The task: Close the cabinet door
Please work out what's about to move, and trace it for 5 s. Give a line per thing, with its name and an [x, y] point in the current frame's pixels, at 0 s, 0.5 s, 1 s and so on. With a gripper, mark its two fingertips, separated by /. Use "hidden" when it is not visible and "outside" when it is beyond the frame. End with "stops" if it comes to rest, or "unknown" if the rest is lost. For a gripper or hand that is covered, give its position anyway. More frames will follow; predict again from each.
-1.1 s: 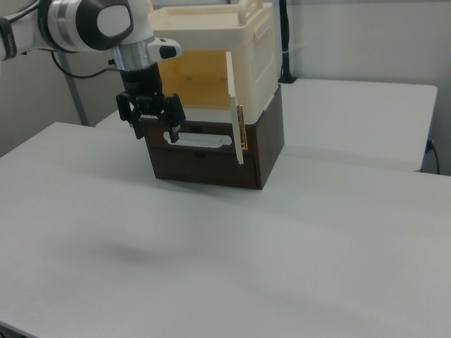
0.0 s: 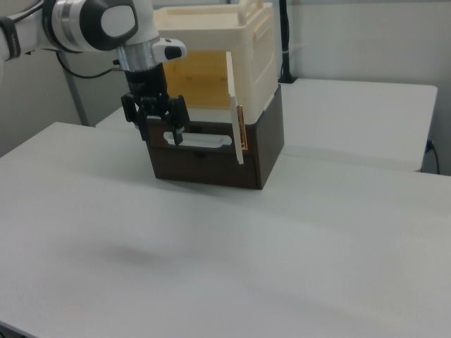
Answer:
cream cabinet door with copper handle: [235, 105] [235, 105] [235, 105] [235, 105] [235, 105] [219, 104] [200, 103] [192, 96] [189, 87] [187, 80] [187, 80]
gripper: [180, 143]/[149, 140] [168, 145]/[163, 145] [175, 132]/[174, 132] [197, 81]/[197, 81] [240, 53]/[240, 53] [248, 83]/[248, 83] [206, 82]/[206, 82] [182, 76]/[182, 76] [187, 72]/[186, 72] [190, 87]/[189, 87] [182, 125]/[181, 125]

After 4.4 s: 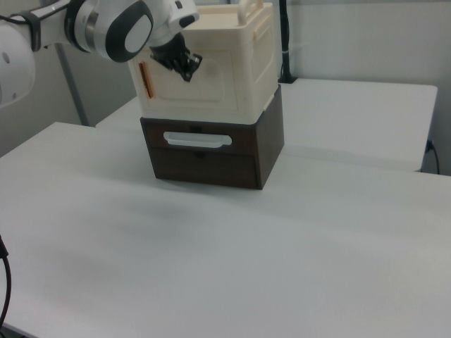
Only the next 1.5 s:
gripper: [189, 80]/[189, 80] [185, 119]/[184, 118] [166, 138]/[160, 137] [156, 139]/[140, 137]

